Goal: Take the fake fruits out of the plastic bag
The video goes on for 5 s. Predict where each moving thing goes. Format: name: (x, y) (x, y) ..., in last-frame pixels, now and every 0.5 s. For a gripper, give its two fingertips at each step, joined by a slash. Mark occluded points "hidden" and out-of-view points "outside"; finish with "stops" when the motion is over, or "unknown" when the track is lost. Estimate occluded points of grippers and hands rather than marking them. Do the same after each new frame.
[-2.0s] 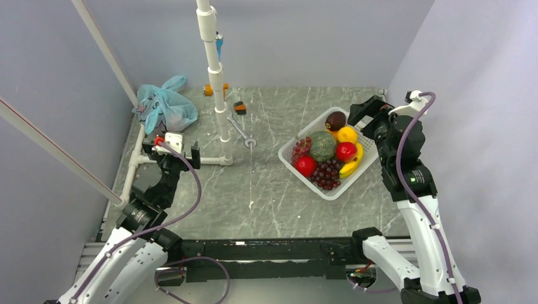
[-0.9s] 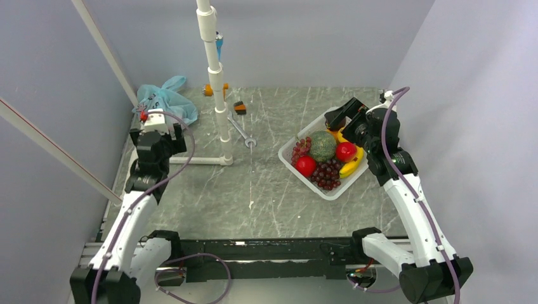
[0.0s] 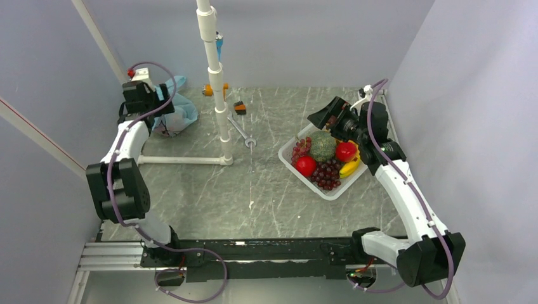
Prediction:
light blue plastic bag: (170, 110) (171, 111) (175, 112) (183, 141) (195, 186) (219, 197) (233, 208) stops
robot's left gripper: (146, 108)/(169, 104) (151, 112)/(173, 109) (166, 113)/(166, 113) (166, 119)/(166, 119) (192, 180)/(192, 180) (234, 207)/(234, 207) (235, 211)/(251, 214) (204, 198)/(223, 198) (203, 197)/(222, 195) (219, 198)/(219, 198) (209, 201)/(209, 201)
robot's right gripper: (310, 117)/(327, 127) (306, 120)/(323, 130) (303, 126)/(321, 135) (289, 140)/(309, 144) (273, 152)/(293, 152) (273, 149)/(295, 150) (265, 167)/(283, 161) (239, 199)/(253, 186) (238, 204)/(251, 193) (236, 203)/(246, 195) (255, 190)/(256, 190)

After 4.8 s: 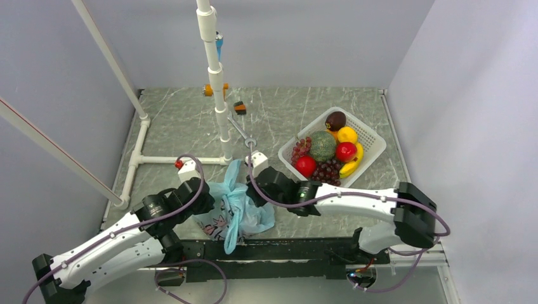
robot's left gripper: (212, 199)/(212, 199) (202, 204)/(202, 204) (203, 207)/(203, 207) (203, 206)/(203, 206) (202, 205)/(202, 205) (195, 206)/(208, 203) (210, 179)/(232, 187) (217, 183)/(234, 193) (220, 187)/(220, 187) (210, 179)/(210, 179) (212, 181)/(212, 181)
robot's right gripper: (247, 192)/(248, 192) (272, 179)/(272, 179) (231, 200)/(240, 189) (229, 210)/(235, 202) (251, 186)/(251, 186) (258, 185)/(258, 185) (256, 186)/(257, 186) (257, 187)/(257, 187) (263, 182)/(263, 181) (264, 183)/(268, 181) (229, 191)/(245, 173)

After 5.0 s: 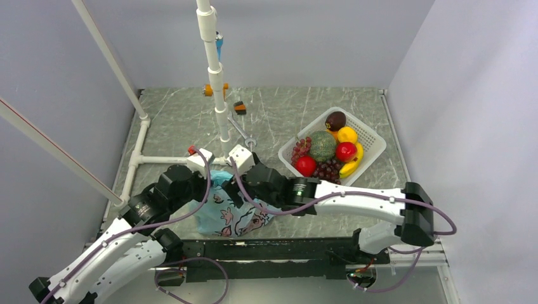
light blue plastic bag: (235, 205) (234, 205) (234, 199) (233, 201) (232, 204) (228, 200) (224, 202) stops
robot's left gripper: (212, 182)/(212, 182) (211, 182)/(211, 182) (199, 178)/(199, 178) (196, 178)/(212, 183) (198, 179)/(216, 185) (185, 176)/(185, 176) (195, 178)/(195, 178) (195, 178)/(196, 178) (196, 178)/(196, 178) (196, 178)/(196, 178) (183, 181)/(204, 183)
robot's right gripper: (228, 190)/(244, 172) (238, 186)/(246, 178) (272, 168)/(273, 168) (260, 180)/(260, 180) (247, 195)/(247, 195) (268, 170)/(270, 169) (255, 175)/(274, 161) (232, 202)/(257, 182) (228, 202)/(249, 189) (278, 162)/(279, 162) (269, 175)/(269, 175)

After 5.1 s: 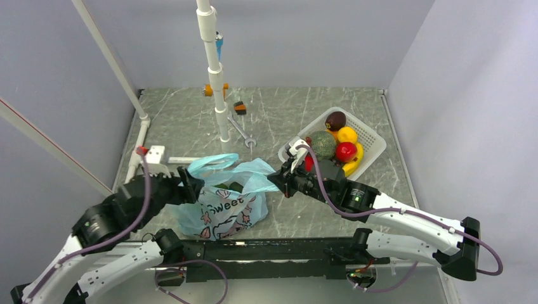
light blue plastic bag: (224, 198) (222, 199) (222, 199) (219, 199) (229, 172) (241, 184) (243, 185) (241, 186) (238, 187) stops
green fake grapes: (223, 188) (223, 188) (223, 188) (220, 187) hidden (237, 186) (235, 186) (233, 186) stops
robot's left gripper: (181, 178)/(203, 180) (206, 148)/(230, 157) (225, 152)/(242, 162) (204, 149)/(204, 149) (159, 119)/(159, 119) (193, 172)/(193, 172) (191, 183)/(191, 183) (184, 190)/(184, 190) (183, 197)/(183, 197) (158, 191)/(180, 193) (210, 159)/(233, 171)
robot's right gripper: (268, 176)/(268, 176) (266, 178)/(266, 178) (267, 178)/(267, 177) (274, 171)/(274, 170) (297, 128)/(297, 128) (286, 160)/(296, 155) (272, 142)/(295, 127) (236, 203)/(259, 197) (246, 180)/(266, 188) (264, 196)/(264, 196) (262, 200)/(263, 200)

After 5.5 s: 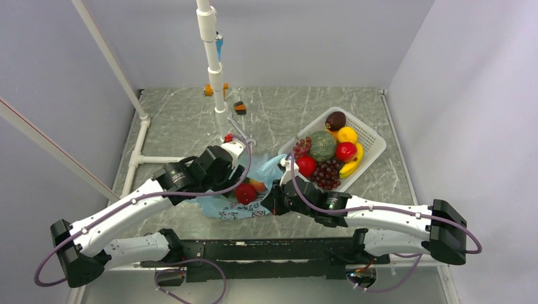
light blue plastic bag: (239, 190) (224, 188) (209, 192) (212, 194) (216, 194) (216, 195) (218, 196) (219, 198) stops
red fake apple: (245, 193) (235, 196) hidden hidden (231, 184) hidden hidden (231, 204) hidden hidden hidden
orange fake peach: (256, 185) (246, 190) (226, 184) hidden (219, 184) (219, 184) hidden hidden hidden hidden hidden
green and orange fake mango: hidden (211, 185) hidden hidden hidden hidden hidden (216, 198) (206, 196) (208, 194) (211, 192)
robot's left gripper: (214, 171)/(231, 183) (179, 164)/(179, 164) (156, 174)/(156, 174) (176, 171)/(176, 171) (181, 171)/(181, 171) (184, 171)/(184, 171) (183, 154)/(183, 154) (195, 167)/(195, 167) (191, 182)/(192, 182) (172, 185)/(194, 185) (183, 212)/(205, 210)
robot's right gripper: (262, 202)/(262, 202) (257, 203)/(258, 203) (253, 179)/(253, 179) (261, 184)/(276, 175) (252, 186)/(258, 162) (212, 192)/(213, 177) (219, 248)/(219, 247) (218, 265)/(220, 249) (238, 252)/(246, 221) (252, 215)/(269, 190) (252, 205)/(266, 185)

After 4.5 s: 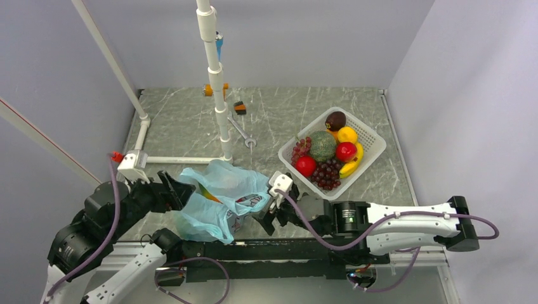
robot's left gripper: (172, 185)/(194, 185) (183, 213)/(205, 211) (200, 227)/(201, 227) (203, 230)/(203, 230) (202, 223)/(205, 224) (175, 187)/(194, 195) (208, 161)/(230, 173) (213, 166)/(233, 181) (223, 173)/(224, 173) (219, 158)/(219, 158) (210, 152)/(210, 152)
robot's right gripper: (253, 215)/(269, 189) (252, 205)/(266, 185) (261, 152)/(262, 151) (258, 148)/(273, 141) (267, 154)/(289, 140) (250, 212)/(253, 203) (249, 204)/(257, 194) (245, 199)/(254, 189) (244, 201)/(253, 190) (231, 188)/(238, 181) (234, 243)/(237, 233)

